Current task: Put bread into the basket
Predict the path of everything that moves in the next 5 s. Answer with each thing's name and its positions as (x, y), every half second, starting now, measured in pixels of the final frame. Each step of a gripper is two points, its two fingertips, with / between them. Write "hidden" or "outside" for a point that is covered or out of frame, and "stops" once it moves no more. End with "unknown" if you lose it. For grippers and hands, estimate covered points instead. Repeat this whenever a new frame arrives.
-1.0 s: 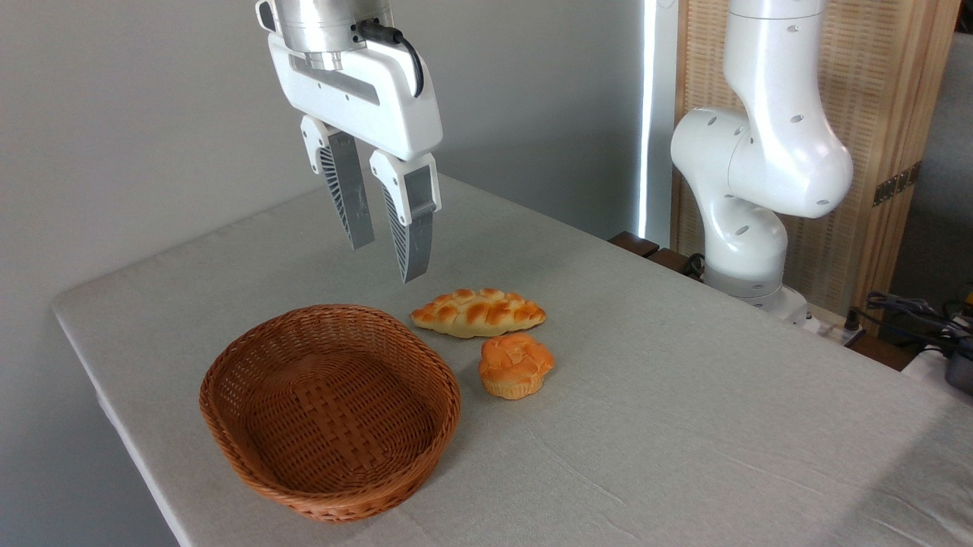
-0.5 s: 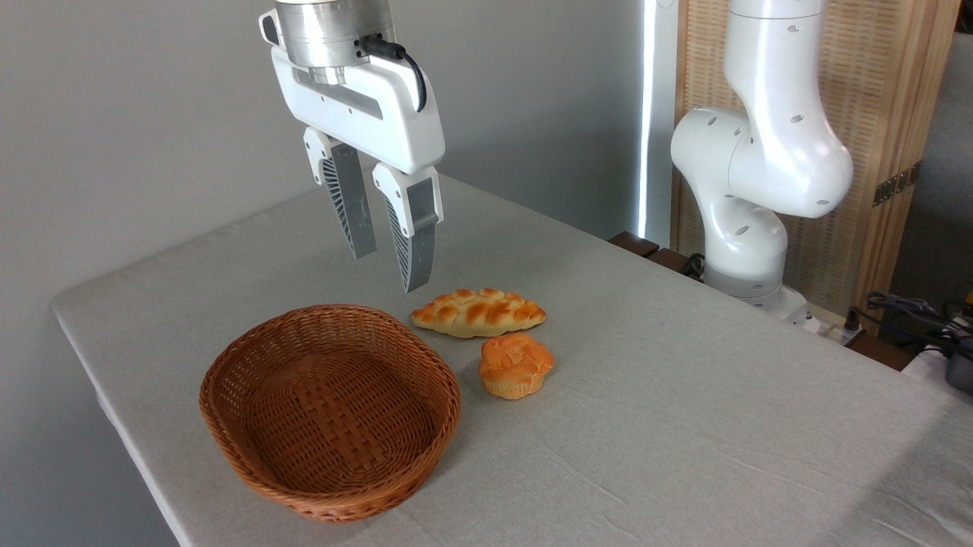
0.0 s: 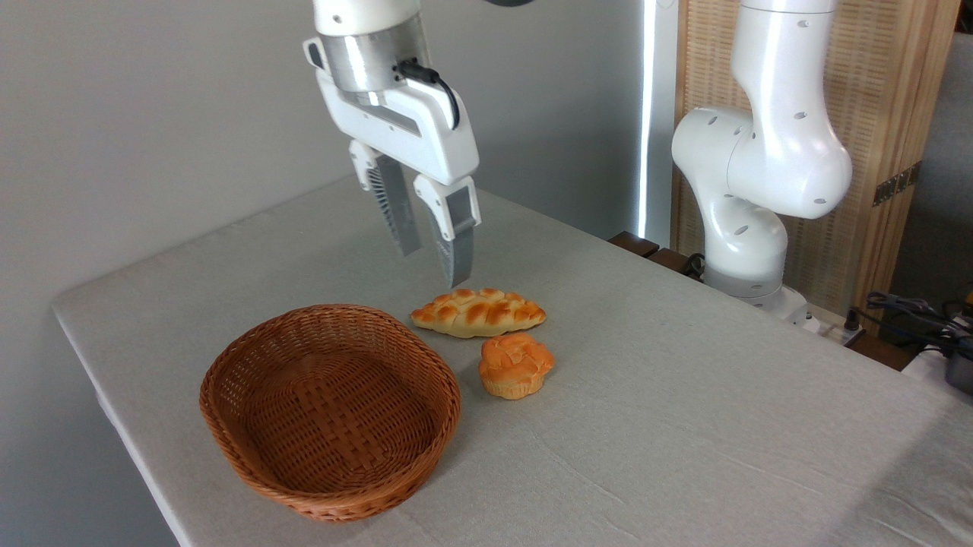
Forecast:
round orange bread roll: (515, 366) (515, 366) (518, 366) (518, 366) (505, 371) (450, 395) (396, 419) (348, 435) stops
white gripper with gray fingers: (412, 251)/(459, 281) (467, 316)/(499, 349) (493, 349)/(519, 373) (495, 351)/(514, 368) (487, 355)/(499, 367) (439, 373)/(447, 387) (391, 392)/(396, 407) (344, 384)/(351, 410) (335, 292)/(382, 334) (379, 243)/(433, 280) (376, 246)/(428, 281)

